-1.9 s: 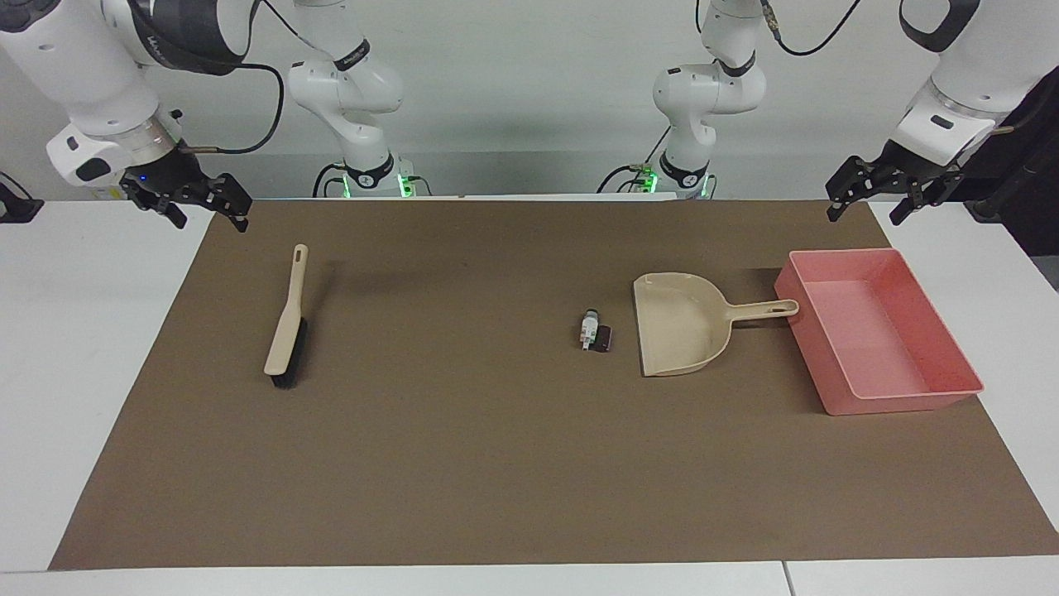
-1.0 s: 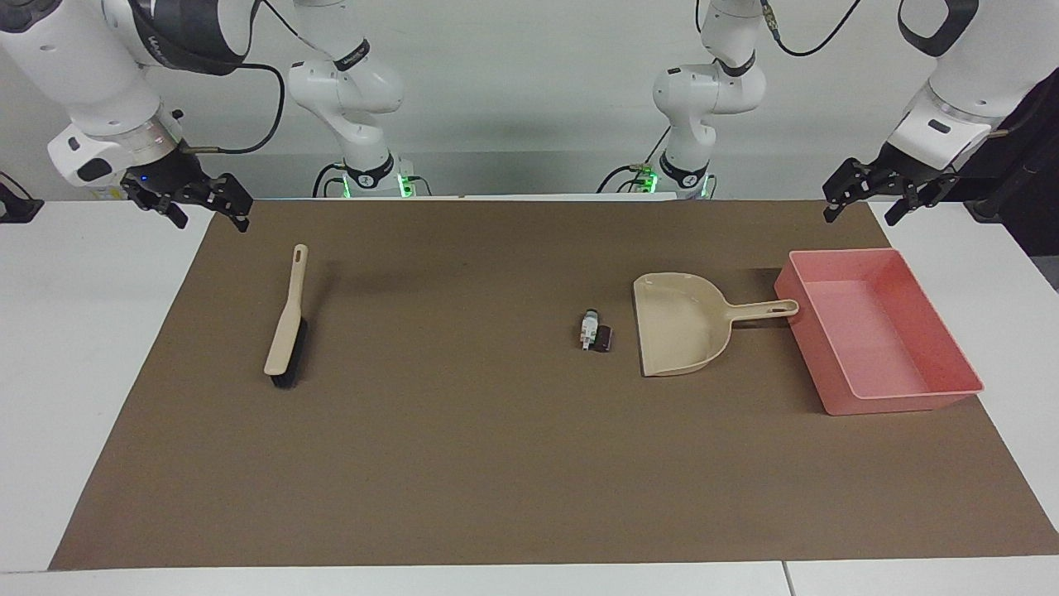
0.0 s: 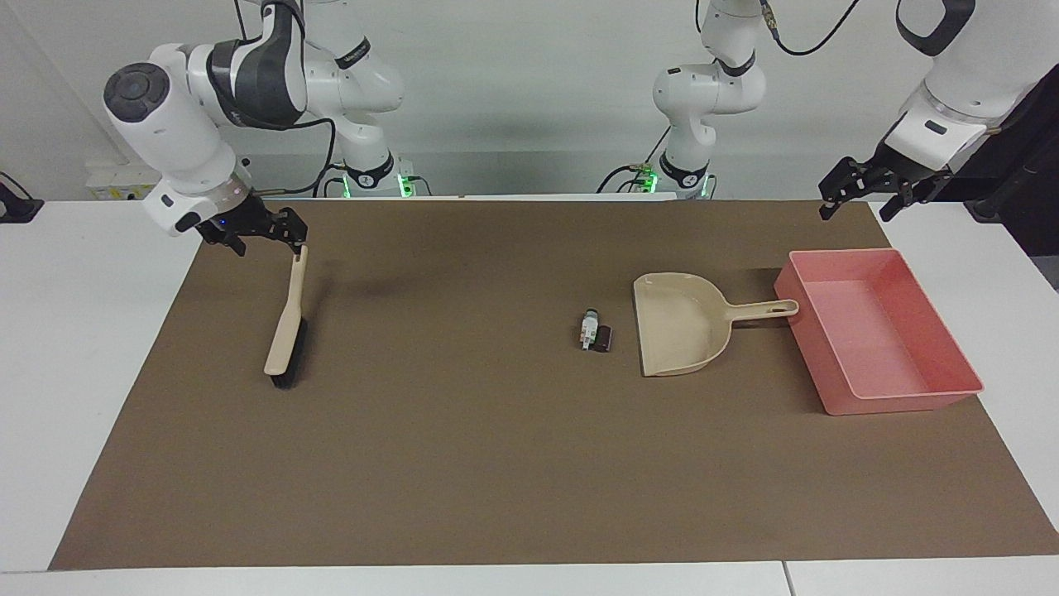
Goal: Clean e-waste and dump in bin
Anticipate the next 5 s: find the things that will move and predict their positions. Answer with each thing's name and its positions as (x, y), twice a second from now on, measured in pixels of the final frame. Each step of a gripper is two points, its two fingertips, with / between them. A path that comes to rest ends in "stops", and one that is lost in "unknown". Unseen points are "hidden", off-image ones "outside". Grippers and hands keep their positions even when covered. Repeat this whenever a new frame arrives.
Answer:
beige hand brush: (290, 326) (290, 326) (290, 326) (290, 326) (290, 326) (290, 326) (291, 326) (349, 310) (407, 296) (460, 292) (485, 289)
robot's left gripper: (831, 214)/(886, 214) (829, 210)/(887, 219) (820, 205)/(870, 238) (809, 216)/(840, 257) (777, 257)/(800, 296) (752, 289)/(773, 324) (738, 299)/(756, 330) (739, 304)/(752, 328) (744, 309)/(751, 322) (753, 299)/(758, 312) (743, 309)/(746, 323)
robot's right gripper: (244, 252)/(296, 251) (265, 263)/(313, 260) (271, 278)/(315, 276) (271, 284)/(310, 282) (277, 285)/(308, 283) (282, 284)/(308, 282) (292, 284)/(303, 283) (317, 260)/(330, 258) (398, 245)/(411, 244) (450, 247)/(462, 246) (479, 242)/(491, 241)

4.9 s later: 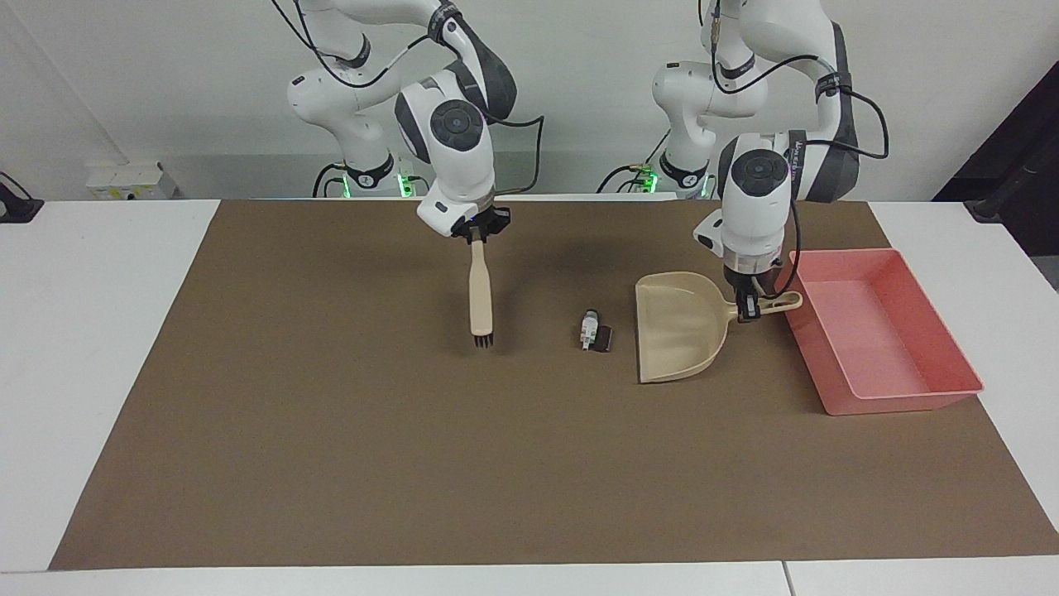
beige hand brush: (480, 288) (518, 294) (549, 302) (573, 304) (593, 306) (612, 309) (618, 303) (555, 296) (406, 294) (298, 303) (292, 315)
beige dustpan: (690, 323) (680, 326) (673, 329) (672, 329) (672, 329) (672, 330) (669, 332) (665, 331) (691, 320) (755, 303) (844, 288)
white and orange electronic part: (589, 328) (589, 328) (589, 328) (594, 327) (609, 327) (629, 330) (639, 335) (638, 334) (664, 324) (730, 308) (823, 292)
small black electronic part: (602, 338) (602, 338) (602, 338) (606, 339) (622, 343) (651, 352) (673, 356) (661, 351) (697, 344) (775, 331) (872, 314)
robot's left gripper: (744, 307)/(747, 321) (734, 313)/(737, 327) (726, 317)/(729, 331) (726, 317)/(728, 331) (725, 317)/(728, 331) (726, 317)/(728, 331) (724, 320)/(727, 334) (715, 321)/(719, 334) (735, 309)/(740, 323) (811, 284)/(819, 298) (909, 262)/(920, 276)
robot's right gripper: (471, 242)/(483, 241) (512, 245)/(523, 244) (540, 262)/(551, 262) (565, 264)/(577, 264) (584, 261)/(596, 261) (609, 267)/(621, 267) (624, 259)/(636, 260) (568, 255)/(580, 255) (397, 240)/(409, 238) (275, 257)/(287, 256) (290, 269)/(302, 269)

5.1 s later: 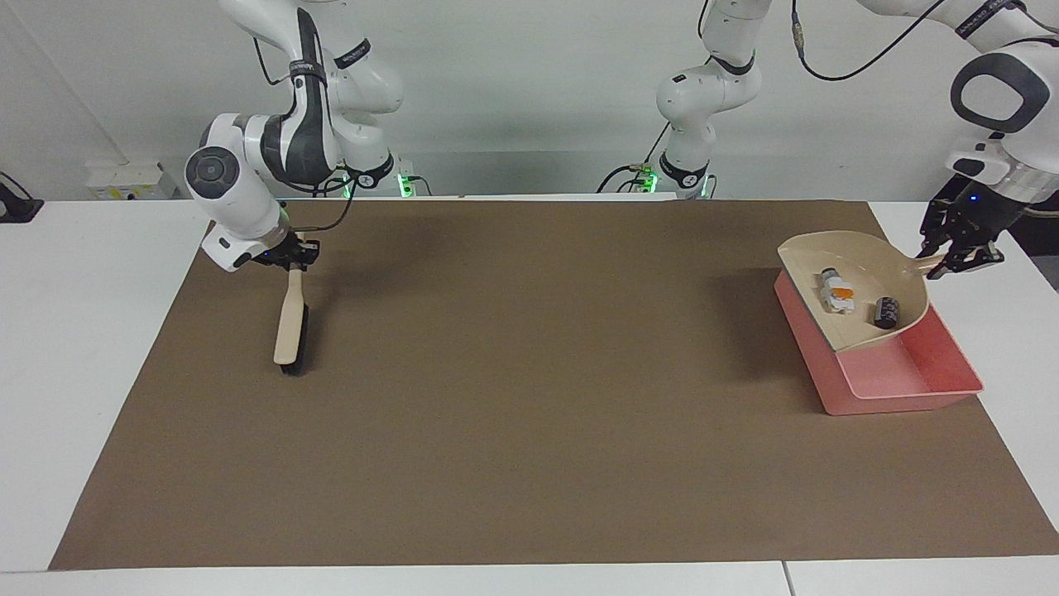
beige dustpan: (859, 286) (923, 288) (915, 298) (903, 277) (833, 275) (745, 293) (707, 315) (697, 329) stops
white and orange electronic part: (837, 291) (897, 295) (831, 321) (834, 305) (837, 296) stops
small black electronic part: (887, 313) (927, 305) hidden hidden hidden hidden hidden hidden hidden hidden hidden
robot's left gripper: (923, 261)/(934, 274) (994, 251)/(1006, 265) (987, 263)/(996, 278) (1001, 238)/(1011, 254) (911, 248)/(917, 264) (796, 277)/(798, 292) (758, 305)/(761, 319) (751, 317)/(755, 331) (747, 320)/(752, 333) (750, 288)/(774, 324) (754, 268)/(800, 286)
robot's right gripper: (290, 269)/(302, 268) (291, 269)/(305, 268) (276, 269)/(315, 268) (244, 269)/(295, 270) (209, 218)/(268, 219) (208, 244)/(267, 244) stops

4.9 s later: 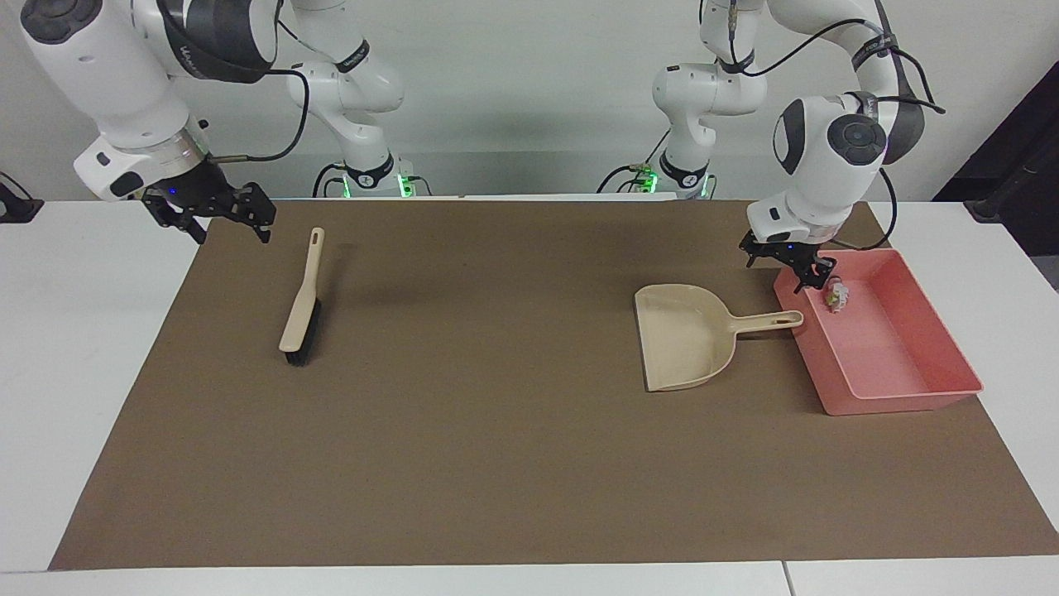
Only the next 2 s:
robot's left gripper: (755, 266)/(799, 288) (766, 259)/(818, 264) (821, 202)/(878, 206) (833, 192)/(890, 195) (841, 194)/(898, 197)

